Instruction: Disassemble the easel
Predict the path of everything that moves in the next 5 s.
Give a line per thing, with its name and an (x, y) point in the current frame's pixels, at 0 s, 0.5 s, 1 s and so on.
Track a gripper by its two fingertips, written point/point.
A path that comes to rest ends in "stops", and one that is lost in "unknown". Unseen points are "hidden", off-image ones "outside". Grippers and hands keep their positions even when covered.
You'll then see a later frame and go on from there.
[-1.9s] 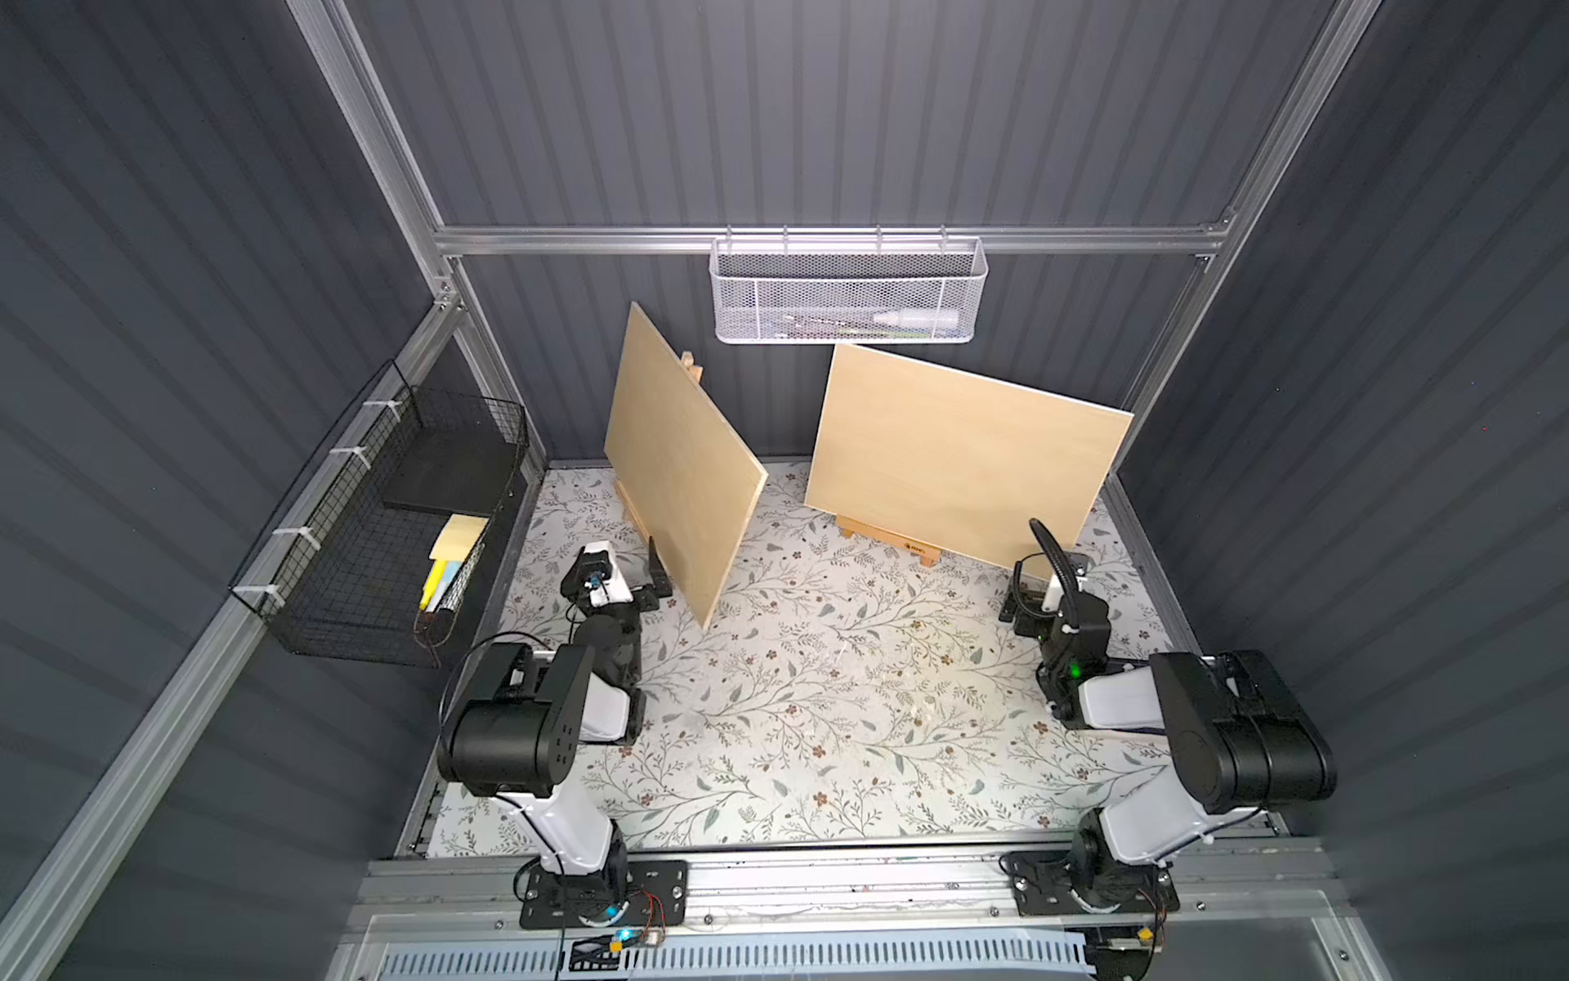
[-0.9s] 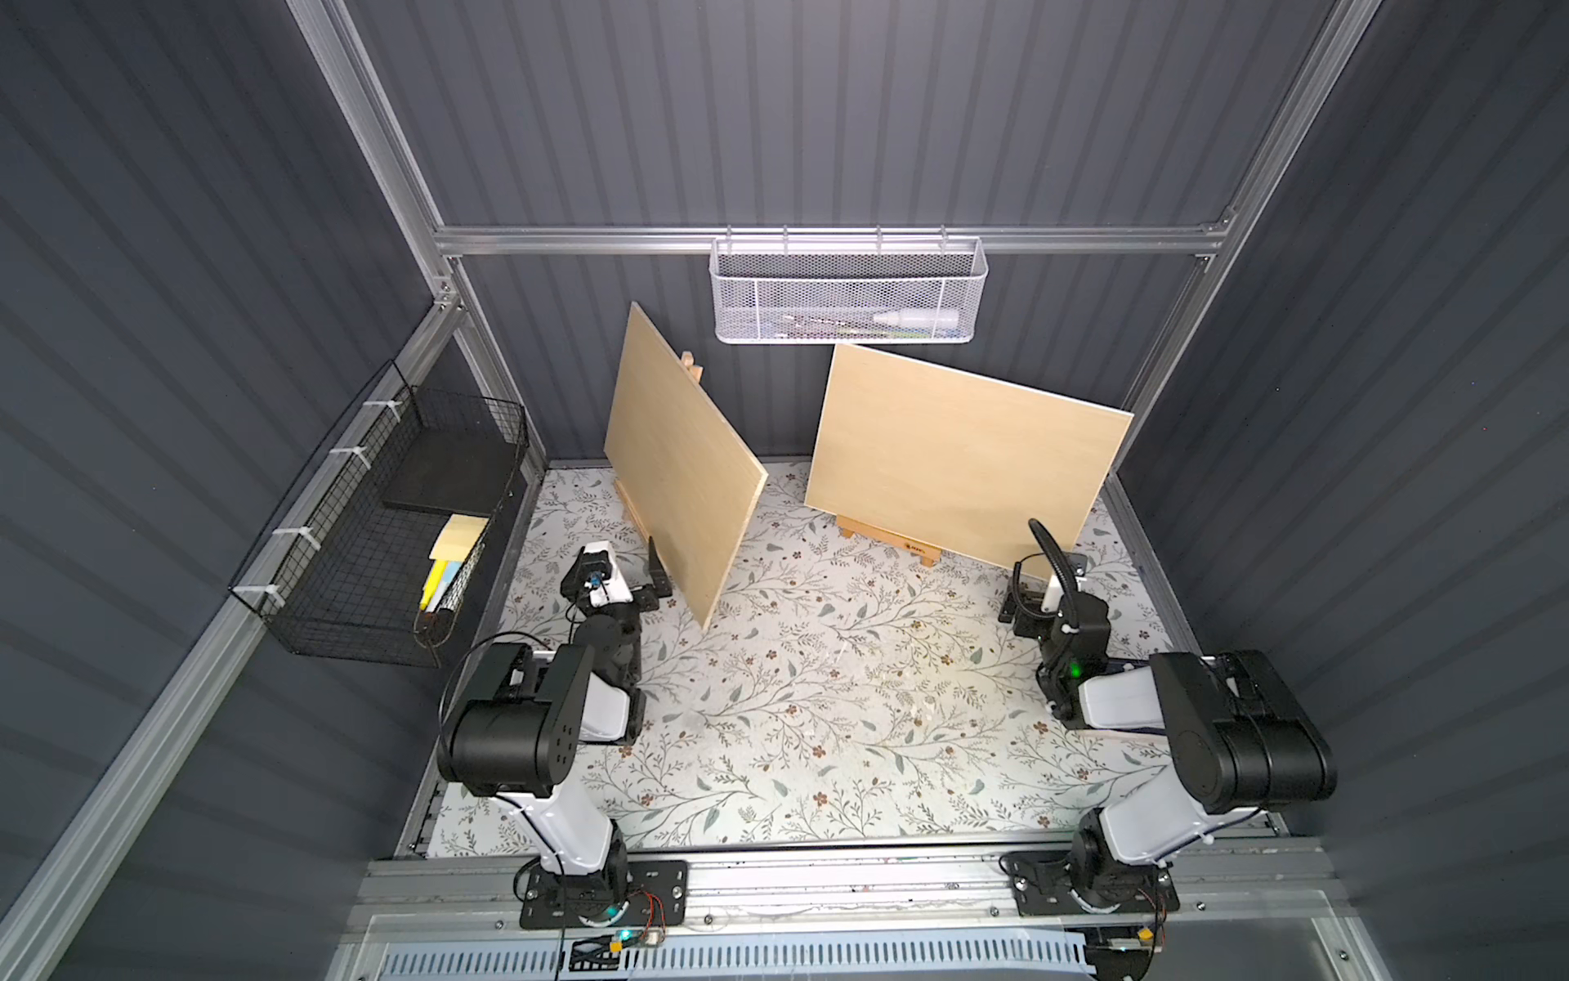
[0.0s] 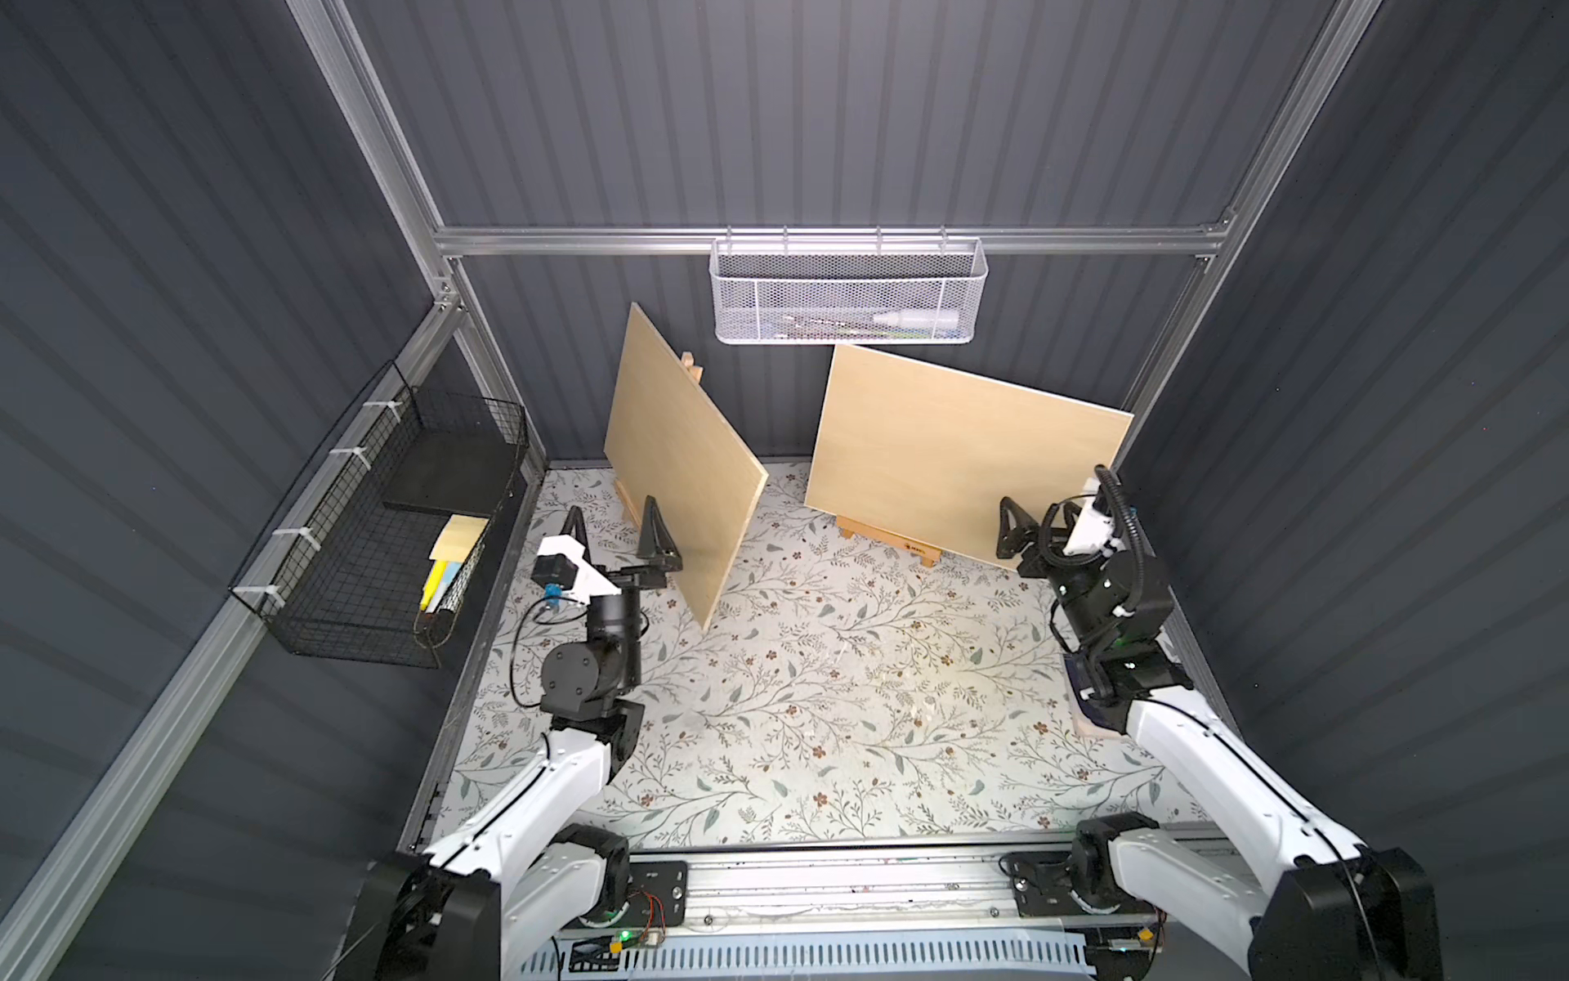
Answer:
plywood board: (682, 464) (682, 464) (682, 464) (682, 464) (682, 464) (676, 463) (667, 462) (670, 464) (667, 466) (647, 473) (643, 454)
robot's left gripper: (578, 507)/(649, 498) (648, 534)/(703, 536) (617, 578)/(661, 566) (615, 593)/(655, 566) (616, 592)/(655, 565) (621, 590)/(660, 565) stops
robot's right gripper: (1004, 500)/(1064, 505) (996, 523)/(1036, 543) (905, 540)/(947, 541) (733, 563)/(773, 549) (704, 530)/(733, 520) (700, 512)/(718, 506) (714, 504)/(719, 502) (724, 500)/(730, 498) (722, 494)/(727, 493) (710, 492)/(715, 490) (699, 472)/(705, 469)

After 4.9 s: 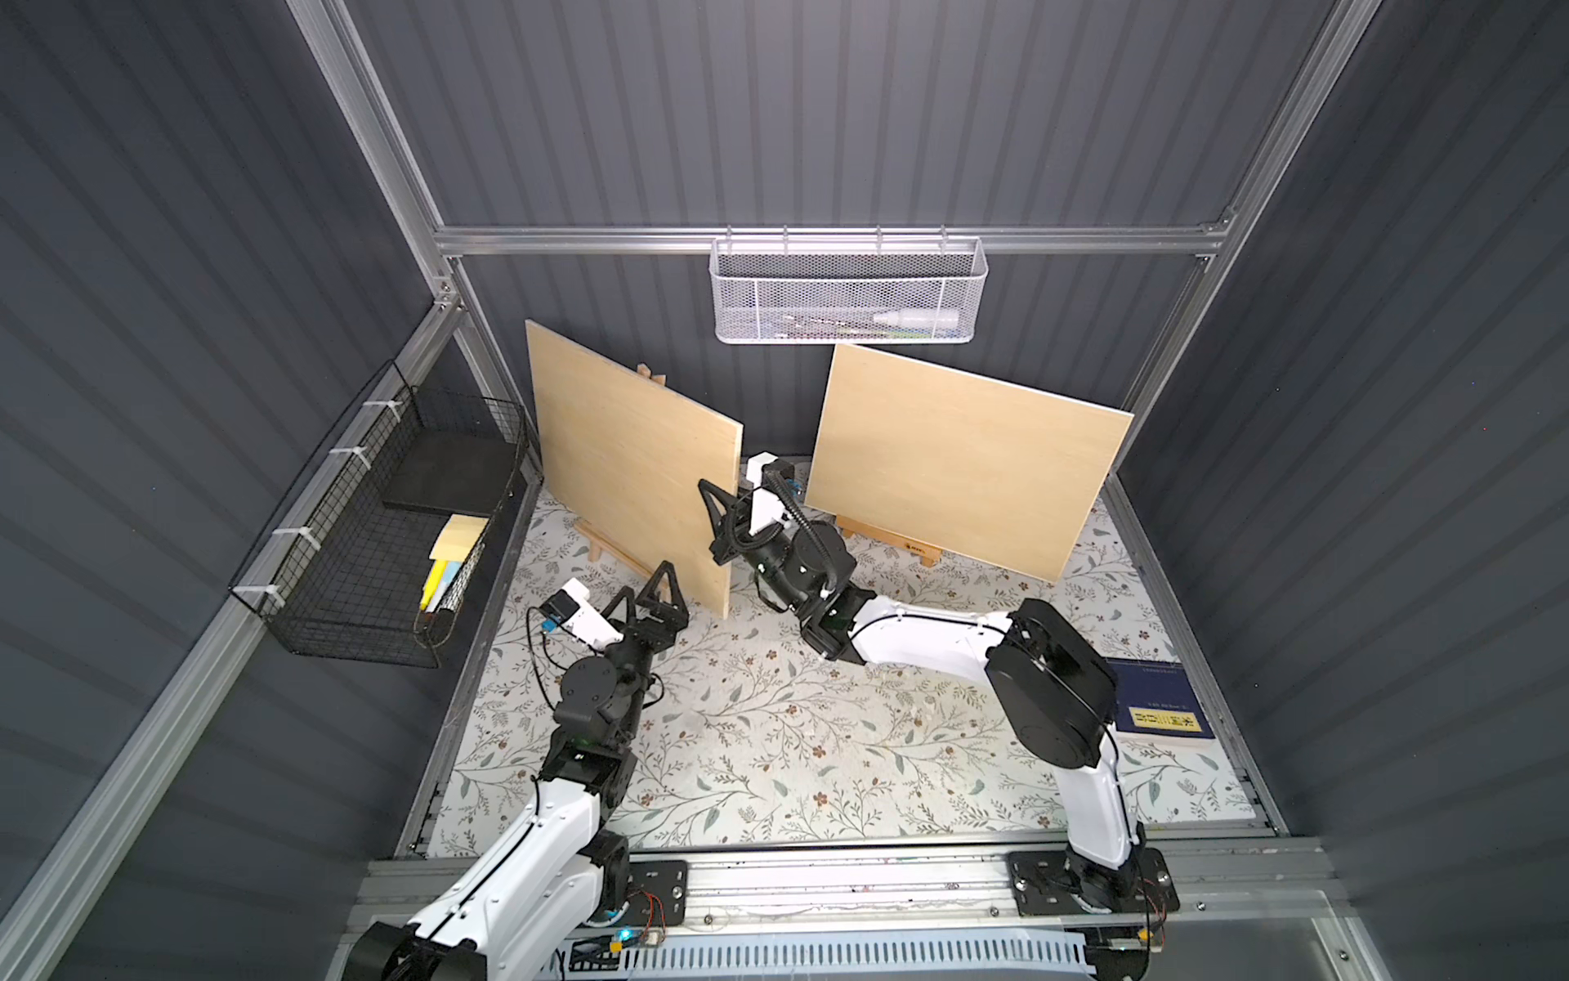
plywood board: (635, 464) (677, 414) (720, 365) (848, 430) (987, 504) (998, 592) (977, 648) (940, 646) (906, 641) (878, 661) (846, 679)
robot's left gripper: (630, 588)/(670, 565) (630, 586)/(670, 564) (628, 580)/(669, 563) (602, 578)/(643, 560) (594, 583)/(635, 560) (606, 552)/(648, 532) (663, 547)/(708, 540) (674, 561)/(721, 556) (680, 564)/(727, 558) (679, 563)/(725, 558) (666, 568)/(713, 558)
robot's right gripper: (700, 478)/(706, 476) (713, 435)/(719, 432) (803, 396)/(810, 394) (962, 466)/(966, 466) (1125, 541)/(1126, 541) (1084, 592)/(1089, 593) (1077, 612)/(1082, 613) (1024, 597)/(1030, 598) (1010, 583)/(1013, 588) (985, 616)/(986, 622) (955, 636)/(957, 641)

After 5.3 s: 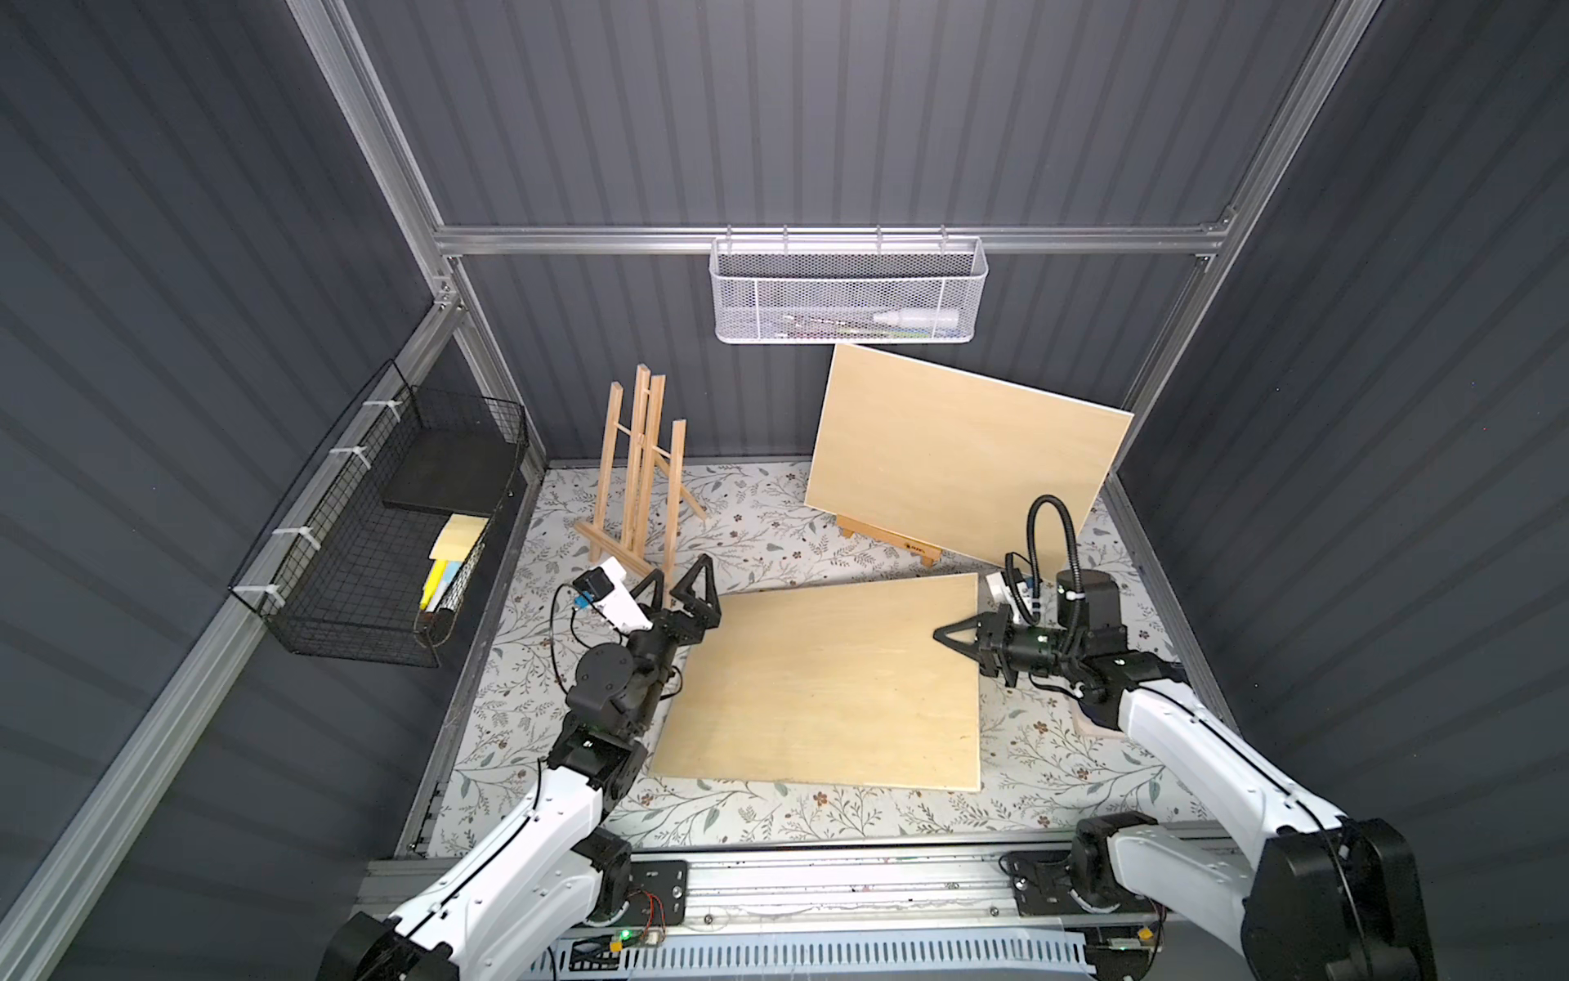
robot's left gripper: (662, 572)/(709, 559) (663, 578)/(710, 563) (661, 577)/(706, 563) (660, 578)/(705, 564) (660, 578)/(704, 564) (660, 580)/(705, 566) (673, 580)/(718, 569) (685, 581)/(726, 574) (678, 594)/(715, 582) stops
robot's right gripper: (936, 636)/(938, 641) (923, 624)/(925, 627) (916, 628)/(918, 632) (912, 631)/(919, 640) (919, 638)/(933, 651) (940, 644)/(964, 663) (961, 627)/(990, 650) (858, 574)/(897, 575) (686, 477)/(732, 467) (686, 459)/(725, 451) (683, 481)/(715, 473)

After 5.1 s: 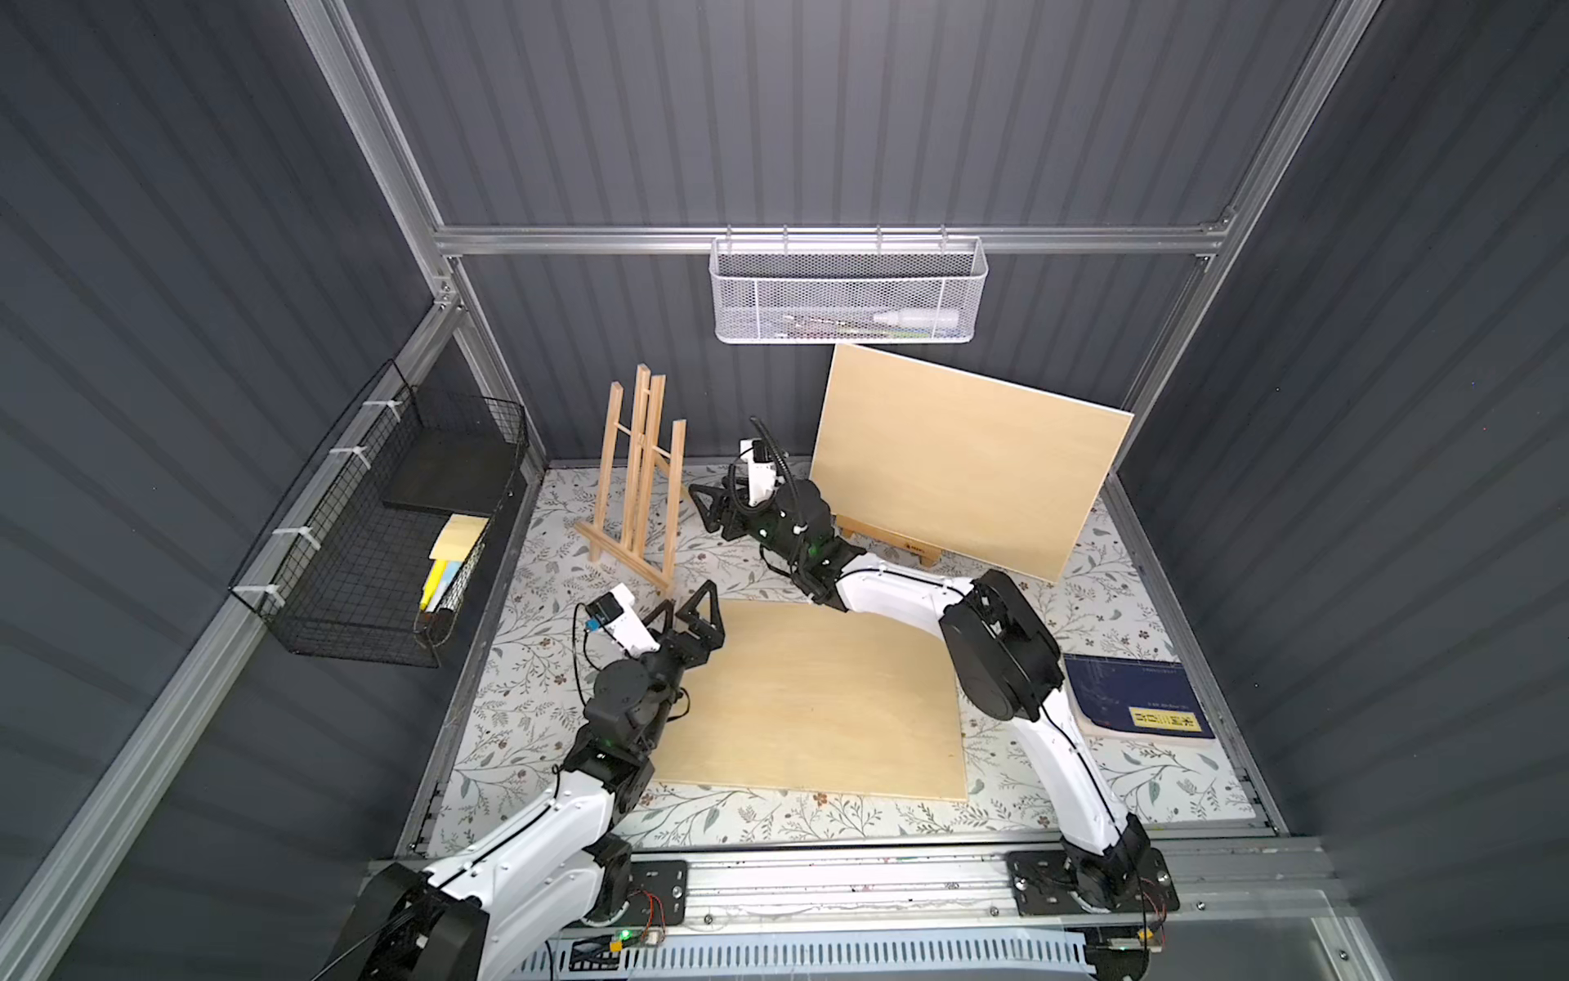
small wooden easel: (640, 483) (640, 482) (640, 478) (647, 473) (659, 466) (681, 460) (694, 470) (684, 486) (682, 515) (669, 528) (662, 537)
robot's left gripper: (671, 602)/(713, 585) (654, 597)/(696, 578) (652, 599)/(694, 579) (653, 603)/(696, 581) (646, 605)/(690, 581) (656, 556)/(694, 529) (669, 461)/(727, 433) (653, 460)/(713, 444) (639, 475)/(693, 461) (625, 501)/(678, 483) (607, 475)/(662, 448)
robot's right gripper: (688, 487)/(720, 479) (665, 481)/(696, 473) (663, 500)/(684, 495) (664, 497)/(673, 495) (675, 489)/(681, 489) (699, 480)/(703, 482) (715, 490)/(718, 495) (703, 498)/(706, 503) (693, 523)/(696, 528) (675, 533)/(688, 549) (677, 538)/(702, 556)

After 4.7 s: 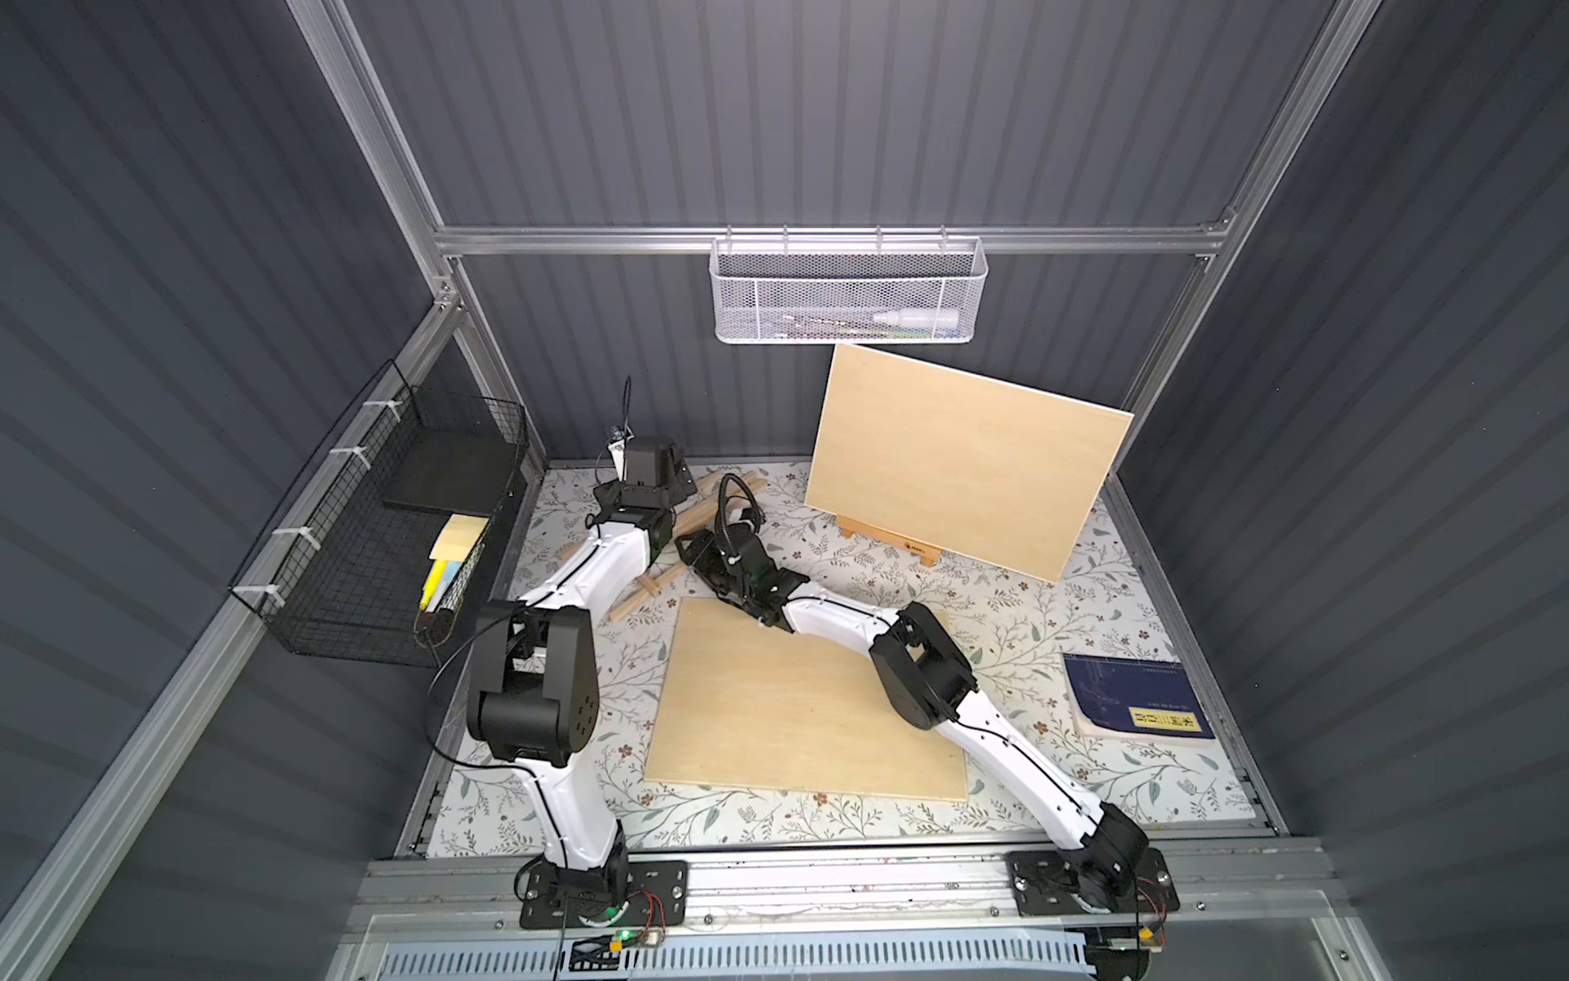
robot's left gripper: (614, 488)/(668, 465) (607, 478)/(661, 451) (620, 485)/(669, 461) (640, 521)/(684, 503) (635, 533)/(679, 518) (621, 532)/(669, 514) (661, 449)/(721, 430) (755, 452)/(814, 452) (781, 457)/(837, 470) stops
robot's right gripper: (675, 539)/(693, 557) (683, 533)/(710, 550) (702, 528)/(731, 538) (746, 494)/(778, 500) (752, 500)/(787, 504) (756, 491)/(794, 492) (925, 448)/(972, 458) (1138, 517)/(1185, 564) (1108, 564)/(1146, 612) (1120, 512)/(1139, 552) (1115, 480)/(1131, 502)

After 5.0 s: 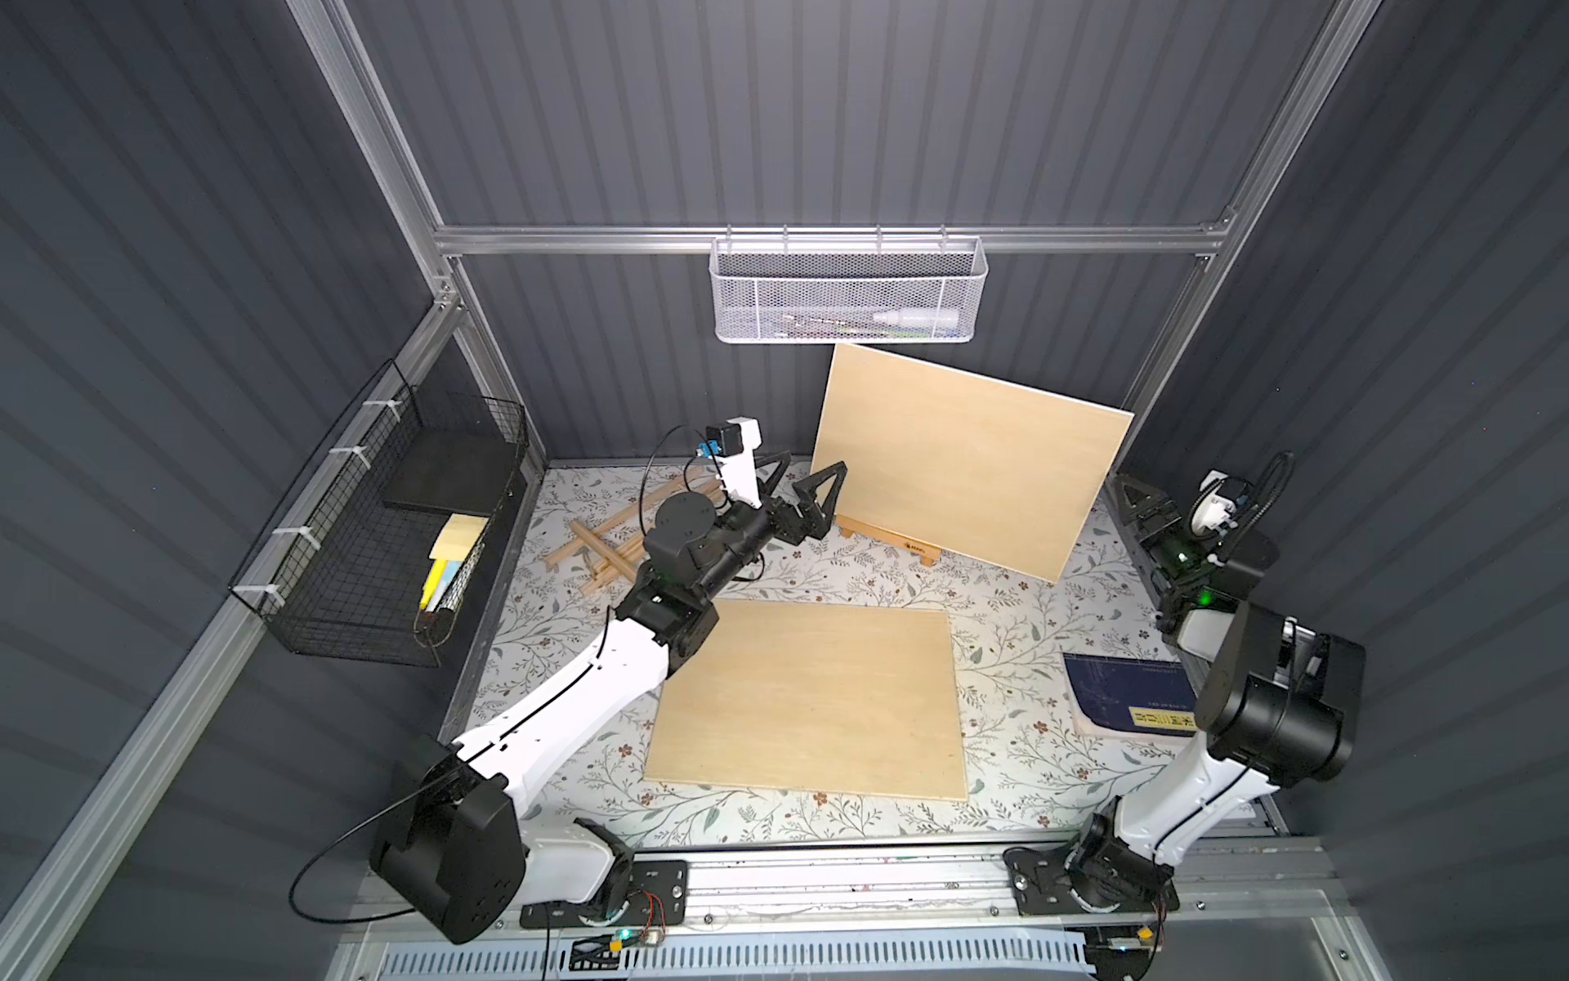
plywood board: (961, 459) (961, 459) (962, 460) (959, 464) (948, 472) (944, 473) (947, 478) (956, 485) (969, 493) (982, 499) (991, 502)
small wooden easel: (902, 486) (902, 486) (902, 486) (901, 486) (896, 487) (895, 488) (896, 491) (903, 496) (914, 502) (924, 503) (930, 505)
robot's right gripper: (1116, 479)/(1133, 502) (1095, 478)/(1105, 486) (1064, 487)/(1069, 491) (1039, 492)/(1044, 492) (1024, 498)/(1029, 496) (1025, 493)/(1028, 492) (1026, 500)/(1028, 499) (1034, 509)/(1037, 507) (1044, 521)/(1047, 520) (1055, 529)/(1058, 529) (1067, 528)/(1070, 528)

